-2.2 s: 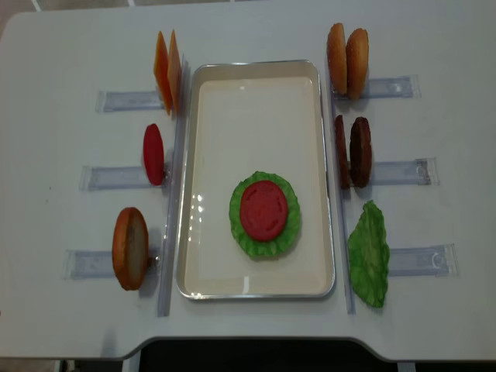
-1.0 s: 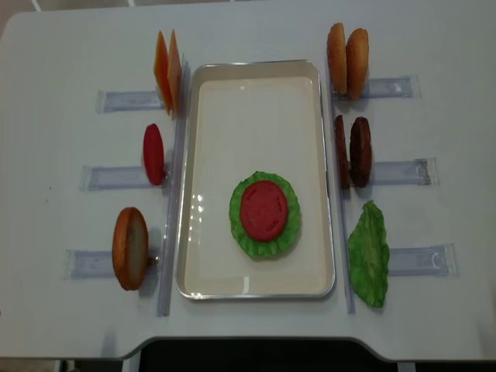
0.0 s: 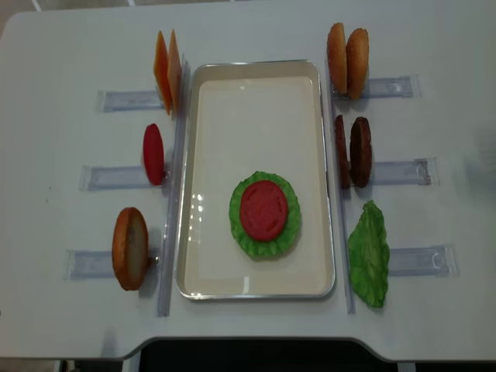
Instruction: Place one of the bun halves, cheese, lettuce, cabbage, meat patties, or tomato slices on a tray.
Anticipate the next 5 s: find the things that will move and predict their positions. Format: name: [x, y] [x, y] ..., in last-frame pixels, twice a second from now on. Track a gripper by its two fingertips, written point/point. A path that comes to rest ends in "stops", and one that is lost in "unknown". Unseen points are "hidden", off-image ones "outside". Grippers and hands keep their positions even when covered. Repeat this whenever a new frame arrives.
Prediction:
black robot gripper: outside outside outside outside [327, 129]/[373, 128] [309, 129]/[352, 126] [314, 132]/[356, 126] [314, 142]/[356, 136] [316, 145]/[356, 138] [319, 147]/[357, 140] [321, 149]/[357, 142]

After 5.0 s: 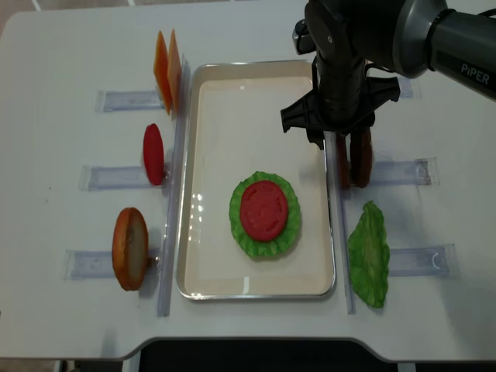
brown meat patty: [342, 152] [345, 152] [347, 152] [340, 134] [314, 124] [266, 157] [238, 187] [241, 189] [244, 191] [250, 193] [249, 205]
black robot gripper: [322, 150]/[357, 143] [336, 145]/[351, 143] [340, 143]/[350, 142] [335, 123]/[345, 121] [311, 111]/[320, 110] [265, 146]/[273, 145] [239, 175]/[246, 175] [244, 177]/[251, 179] [250, 179]/[255, 183] [257, 179]/[262, 185] [256, 190]/[261, 195]

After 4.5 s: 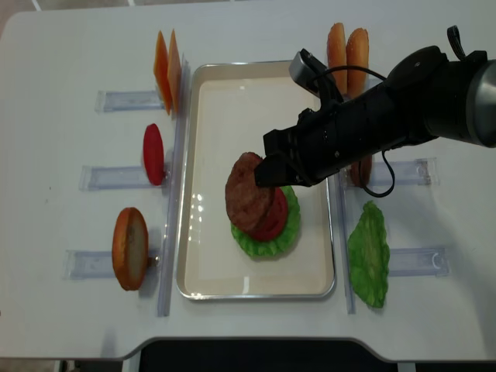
brown meat patty: [250, 193] [249, 204] [254, 199] [256, 204] [257, 208] [260, 204] [264, 199] [266, 200] [267, 201] stops
black robot gripper: [257, 179]/[262, 184] [256, 189]/[261, 194] [261, 185]/[266, 190] [263, 190]/[268, 195] [263, 192]/[269, 197] [267, 188]/[272, 193] [269, 182]/[277, 189] [266, 174]/[291, 187] [277, 161]/[306, 173] [288, 148]/[320, 159] [348, 140]/[374, 147]

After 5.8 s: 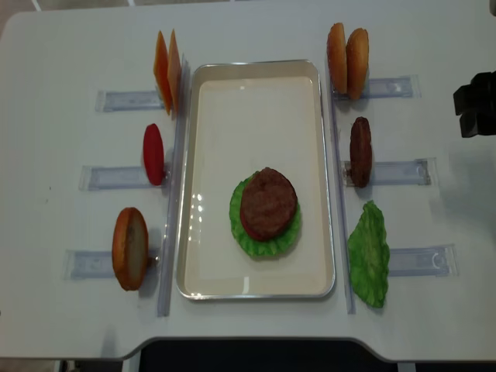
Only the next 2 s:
black robot gripper: [462, 129]/[474, 130] [494, 182]/[494, 184] outside outside outside

